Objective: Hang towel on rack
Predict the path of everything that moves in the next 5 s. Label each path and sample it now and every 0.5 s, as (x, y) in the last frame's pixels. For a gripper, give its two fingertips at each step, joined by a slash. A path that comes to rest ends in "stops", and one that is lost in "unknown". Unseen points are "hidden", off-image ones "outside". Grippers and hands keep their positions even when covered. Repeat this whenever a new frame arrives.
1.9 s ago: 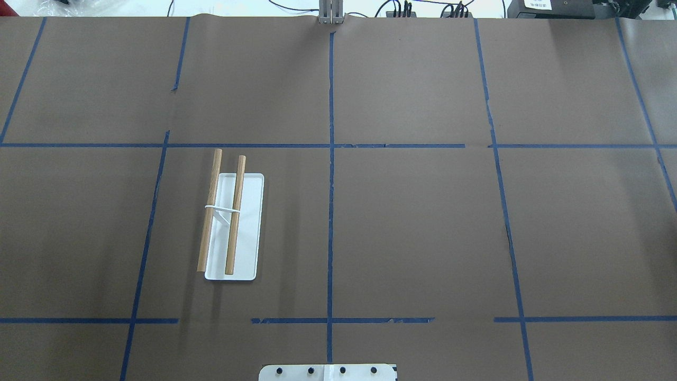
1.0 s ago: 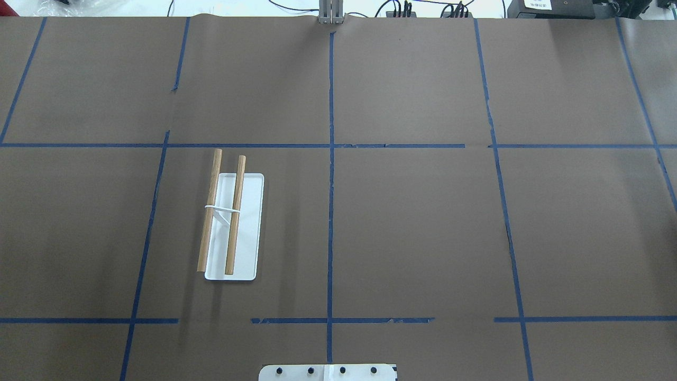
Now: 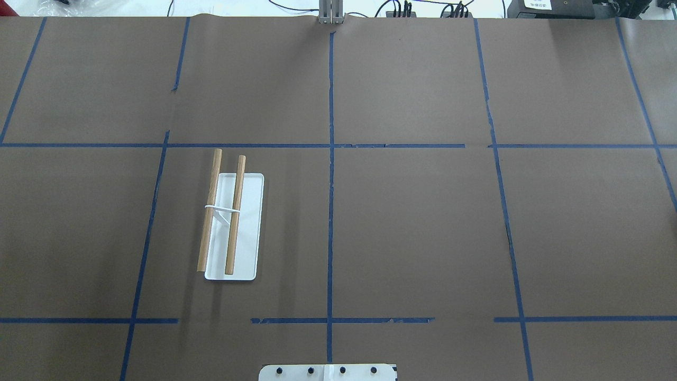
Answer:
purple towel: hidden hidden hidden hidden hidden (674, 70) (624, 50) (516, 65) (430, 88) (375, 106) (352, 116)
robot's left gripper: outside outside outside outside outside outside outside (26, 66)/(58, 70) (133, 69)/(163, 76) (198, 92)/(229, 85) (267, 118)/(301, 99)
robot's right gripper: outside outside outside outside outside outside (606, 64)/(610, 64) (518, 79)/(521, 79) (446, 102)/(450, 101) (388, 122)/(392, 121) (358, 132)/(363, 131)

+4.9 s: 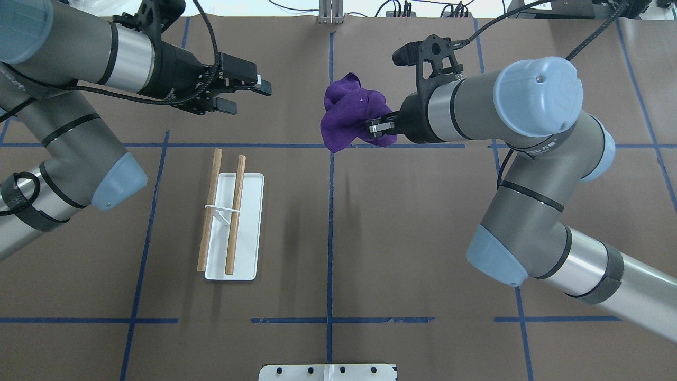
purple towel: (354, 113) (337, 129) (328, 138) (323, 144) (320, 149) (319, 152) (320, 155) (323, 167) (326, 170) (336, 171) (342, 166)
robot's left gripper: (257, 115)/(290, 97) (295, 121)/(330, 101) (299, 120)/(334, 100) (302, 123)/(335, 106) (312, 132)/(340, 119) (326, 133)/(335, 130) (330, 132)/(331, 132) (329, 132)/(330, 132) (331, 131)/(331, 131) (345, 125)/(346, 125) (349, 111)/(349, 110)
robot's right gripper: (361, 130)/(365, 129) (349, 143)/(353, 142) (342, 151)/(346, 149) (338, 154)/(342, 153) (337, 156)/(341, 154) (337, 158)/(341, 156) (335, 161)/(342, 158) (326, 169)/(362, 155) (369, 185)/(411, 169) (468, 175)/(508, 161) (573, 164)/(613, 149)

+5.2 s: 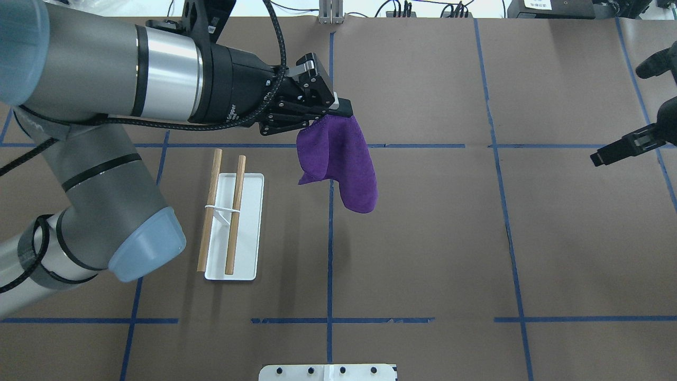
purple towel: (337, 160) (338, 196) (304, 211) (258, 215) (223, 213) (216, 212) (212, 212) (218, 212) (229, 214) stops
robot's left gripper: (349, 113)/(350, 112) (341, 149)/(342, 149) (298, 171)/(299, 171) (241, 177)/(242, 177) (179, 168)/(180, 168) (153, 169)/(154, 169) (142, 175)/(143, 175) (137, 176)/(141, 177) (109, 165)/(145, 171) (33, 109)/(89, 128) outside
robot's right gripper: (607, 161)/(648, 144) (663, 154)/outside outside outside outside outside outside outside outside outside outside

